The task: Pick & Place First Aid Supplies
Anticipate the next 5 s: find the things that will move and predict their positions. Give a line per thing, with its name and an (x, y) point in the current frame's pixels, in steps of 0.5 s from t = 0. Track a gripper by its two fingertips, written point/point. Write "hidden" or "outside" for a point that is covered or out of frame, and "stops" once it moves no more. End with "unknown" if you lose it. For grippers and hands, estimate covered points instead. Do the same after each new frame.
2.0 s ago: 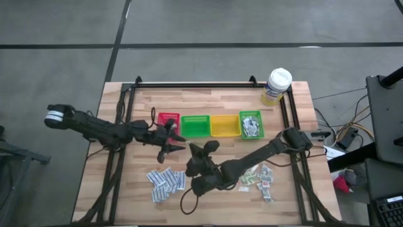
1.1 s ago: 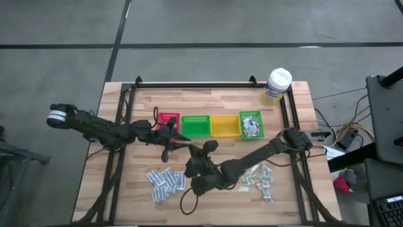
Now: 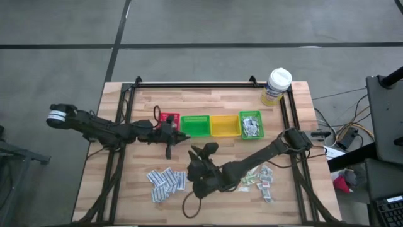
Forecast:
small green-white packet: (188, 136) (185, 124) (177, 116) (172, 119) hidden hidden hidden hidden hidden (172, 125) (172, 125)
robot's left gripper: (190, 136)/(190, 136) (187, 123)/(187, 123) (179, 116)/(179, 116) (171, 116)/(171, 116) (169, 120)/(169, 120) (171, 123)/(171, 123) (171, 122)/(173, 123) (177, 119)/(180, 121) (176, 119)/(178, 122) (177, 133)/(176, 139) (175, 136)/(173, 142)
robot's right gripper: (189, 150)/(192, 145) (212, 150)/(215, 145) (227, 155)/(229, 151) (232, 159)/(233, 156) (234, 159)/(235, 156) (234, 159)/(235, 156) (234, 159)/(235, 157) (237, 163)/(238, 161) (252, 173)/(253, 170) (257, 173)/(258, 171) (255, 169)/(255, 167)

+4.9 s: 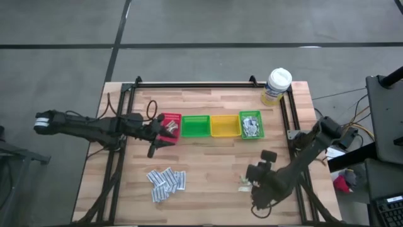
small green-white packet: (244, 178) (244, 178) (244, 178) (244, 178) (244, 178) (243, 178) (243, 178) (242, 177) (237, 174) (229, 169) (217, 169)
robot's left gripper: (175, 136)/(174, 142) (175, 136)/(173, 142) (175, 136)/(173, 142) (175, 136)/(173, 142) (175, 136)/(173, 142) (175, 136)/(173, 142) (175, 136)/(173, 142) (175, 136)/(173, 142) (175, 136)/(173, 142) (176, 137)/(175, 143) (184, 144)/(182, 150)
robot's right gripper: (256, 169)/(257, 167) (256, 170)/(256, 168) (256, 173)/(256, 171) (256, 172)/(256, 170) (256, 172)/(256, 169) (255, 171)/(256, 167) (256, 169)/(256, 167) (259, 166)/(259, 166) (256, 165)/(256, 165) (233, 171)/(233, 171) (219, 171)/(219, 171)

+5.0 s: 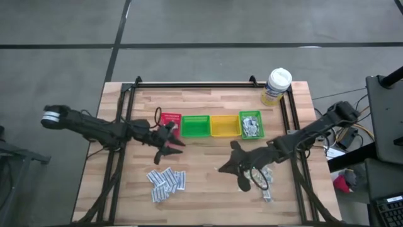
small green-white packet: (217, 169) (204, 169) (203, 168) (203, 166) (202, 165) (202, 164) (202, 165) (203, 166) (204, 164) stops
robot's left gripper: (184, 144)/(182, 150) (190, 151)/(187, 157) (199, 155)/(195, 162) (203, 158)/(200, 163) (202, 160)/(199, 165) (201, 161)/(198, 166) (201, 162)/(199, 164) (199, 165)/(199, 165) (200, 163)/(200, 163) (201, 160)/(201, 160) (201, 160)/(201, 160)
robot's right gripper: (219, 171)/(219, 171) (205, 170)/(205, 170) (203, 168)/(203, 168) (202, 166)/(202, 166) (202, 166)/(202, 166) (202, 165)/(202, 165) (202, 163)/(202, 163) (202, 163)/(202, 163) (202, 163)/(202, 163) (203, 167)/(203, 167) (203, 168)/(203, 165)

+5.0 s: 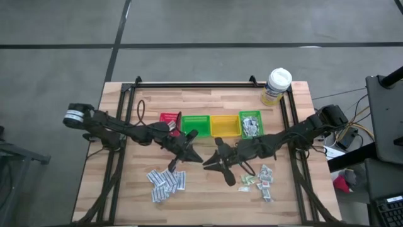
small green-white packet: (202, 162) (191, 163) (190, 162) hidden hidden hidden hidden hidden hidden hidden hidden
robot's left gripper: (201, 160)/(201, 160) (192, 160)/(192, 160) (190, 157)/(189, 162) (194, 160)/(192, 167) (193, 158)/(192, 165) (193, 158)/(192, 163) (194, 159)/(194, 159) (189, 139)/(189, 139) (175, 122)/(175, 122) (172, 123)/(172, 123) (172, 125)/(172, 125)

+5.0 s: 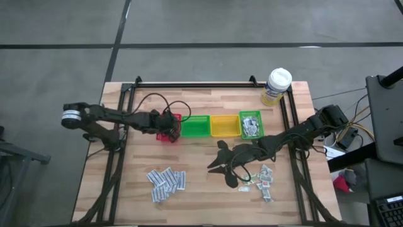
robot's left gripper: (172, 125)/(172, 125) (171, 124)/(174, 127) (176, 119)/(179, 125) (178, 128)/(179, 135) (175, 137)/(174, 145) (167, 135)/(166, 143) stops
robot's right gripper: (208, 172)/(208, 168) (208, 172)/(208, 168) (222, 182)/(222, 180) (237, 191)/(237, 189) (246, 186)/(246, 184) (245, 183)/(247, 180) (244, 180)/(244, 175) (244, 180)/(244, 176) (243, 180)/(243, 176) (243, 177)/(243, 175) (243, 176)/(243, 176)

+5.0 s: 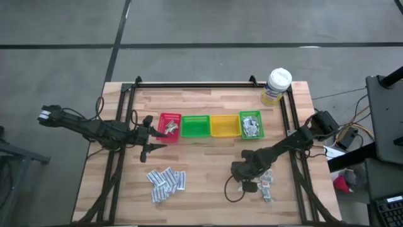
small green-white packet: hidden hidden hidden (204, 148) (199, 143) (197, 144) stops
robot's left gripper: (166, 135)/(165, 143) (166, 135)/(165, 143) (169, 141)/(167, 149) (177, 144)/(176, 152) (186, 142)/(185, 151) (192, 140)/(192, 149) (190, 136)/(191, 144) (192, 137)/(192, 146) (192, 138)/(193, 145) (193, 143)/(193, 143) (193, 144)/(193, 144)
robot's right gripper: (243, 176)/(243, 176) (240, 177)/(240, 177) (225, 172)/(225, 172) (206, 143)/(206, 143) (202, 139)/(202, 139) (199, 141)/(199, 141) (199, 143)/(199, 143) (198, 143)/(198, 143) (197, 144)/(197, 144) (197, 143)/(197, 143) (196, 146)/(197, 145)

